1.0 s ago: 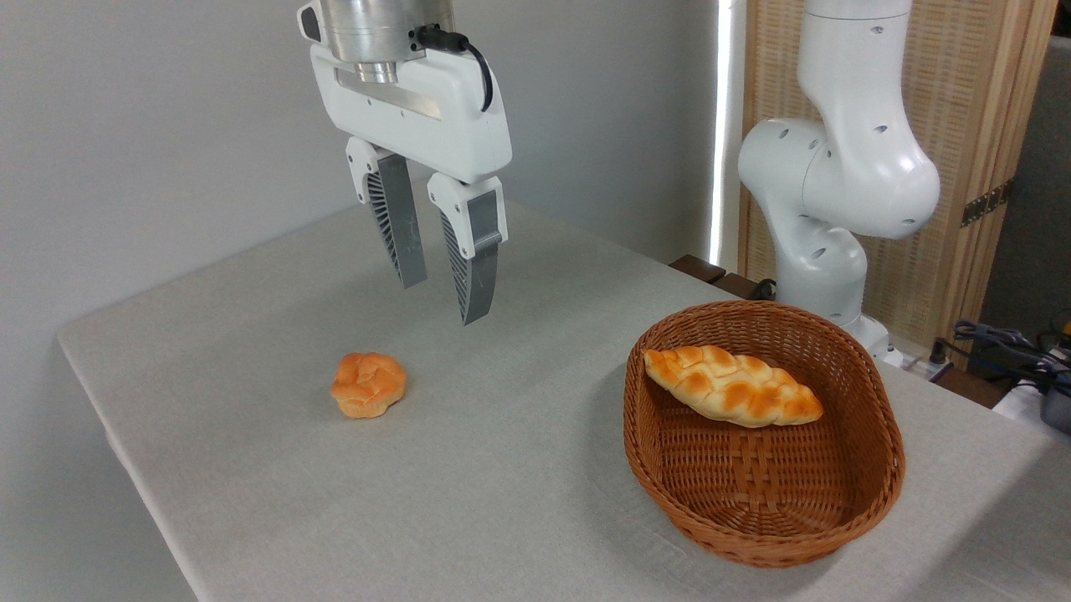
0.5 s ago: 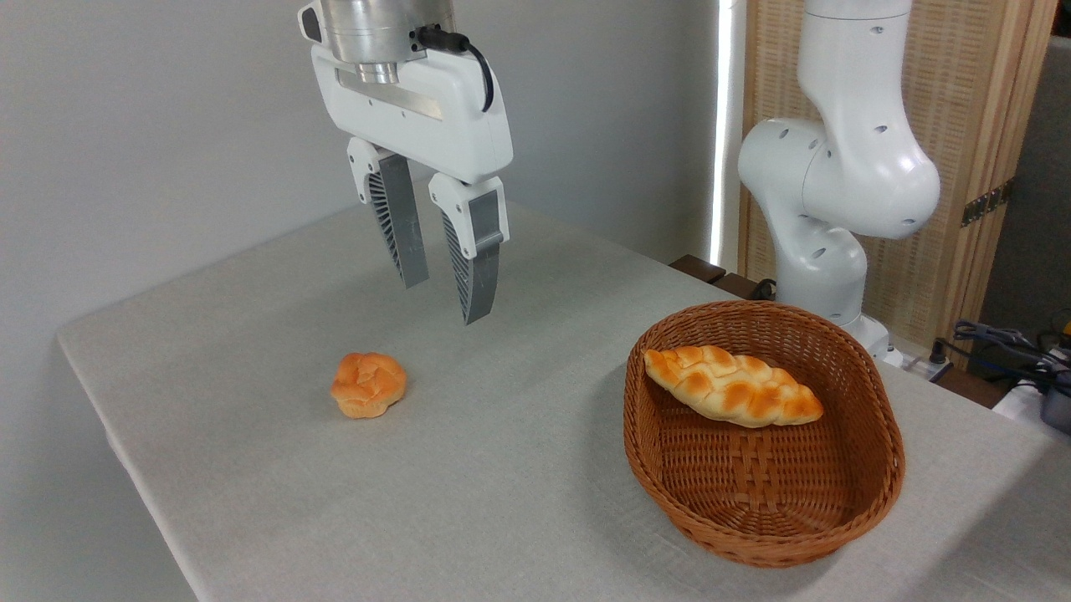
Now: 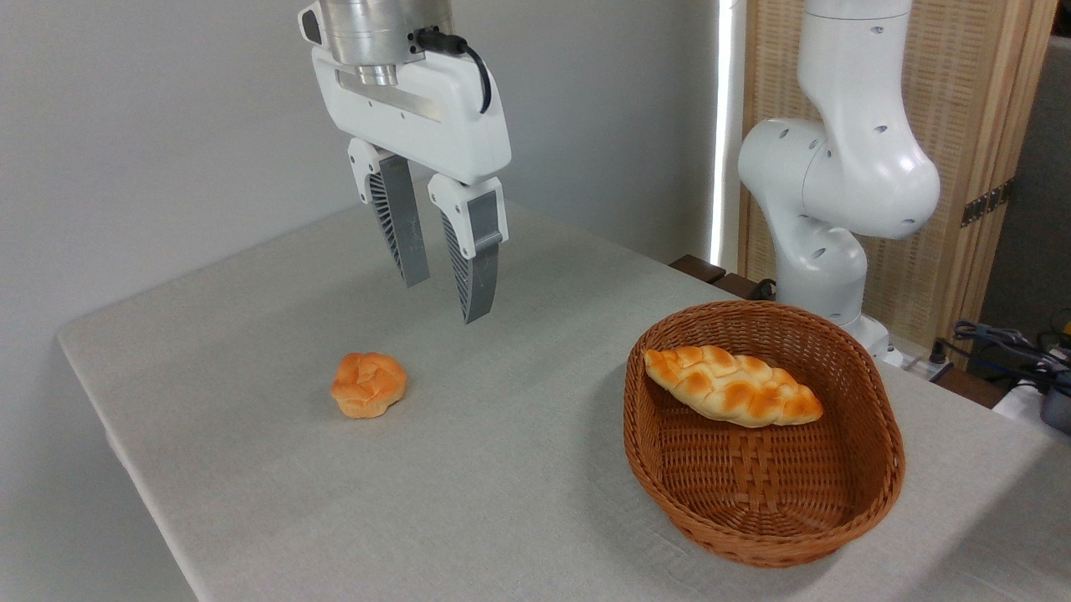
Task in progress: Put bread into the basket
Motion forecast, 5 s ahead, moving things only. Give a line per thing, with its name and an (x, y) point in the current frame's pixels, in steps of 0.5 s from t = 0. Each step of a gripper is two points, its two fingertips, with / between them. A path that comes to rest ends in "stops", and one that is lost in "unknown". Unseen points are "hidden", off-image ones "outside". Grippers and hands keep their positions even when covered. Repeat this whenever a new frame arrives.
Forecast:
round orange bread bun: (368, 385) (368, 385) (368, 385) (368, 385) (369, 385) (370, 385) (370, 384) (370, 382) (369, 375) (436, 335) (535, 332)
white gripper with grey fingers: (417, 281)/(477, 318) (385, 259)/(430, 299) (361, 301)/(389, 344) (350, 334)/(363, 381) (358, 350)/(364, 398) (362, 359)/(368, 405) (363, 364)/(368, 404) (363, 367)/(366, 397) (362, 355)/(365, 382) (428, 313)/(432, 337) (524, 312)/(529, 335)

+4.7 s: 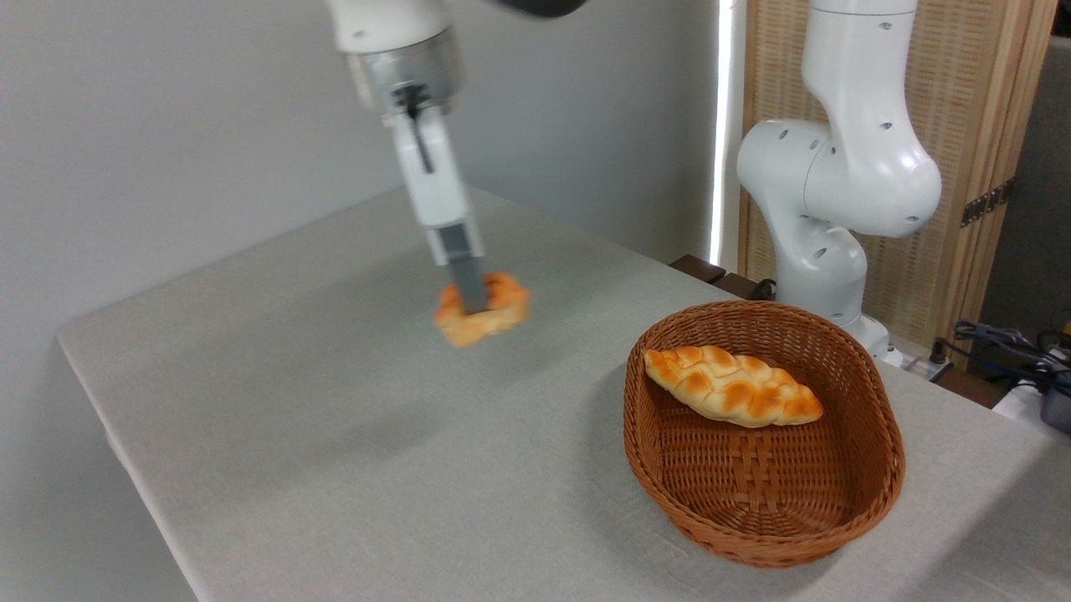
round orange bread bun: (482, 309) (570, 347) (658, 384) (746, 421) (761, 444) (770, 458) stops
white gripper with grey fingers: (472, 289)/(477, 311) (559, 327)/(564, 351) (647, 364)/(652, 391) (735, 401)/(740, 431) (719, 385)/(726, 439) (649, 350)/(669, 416) (499, 288)/(546, 350) (428, 284)/(487, 329) (425, 296)/(486, 334) (434, 305)/(497, 342) (431, 301)/(494, 341)

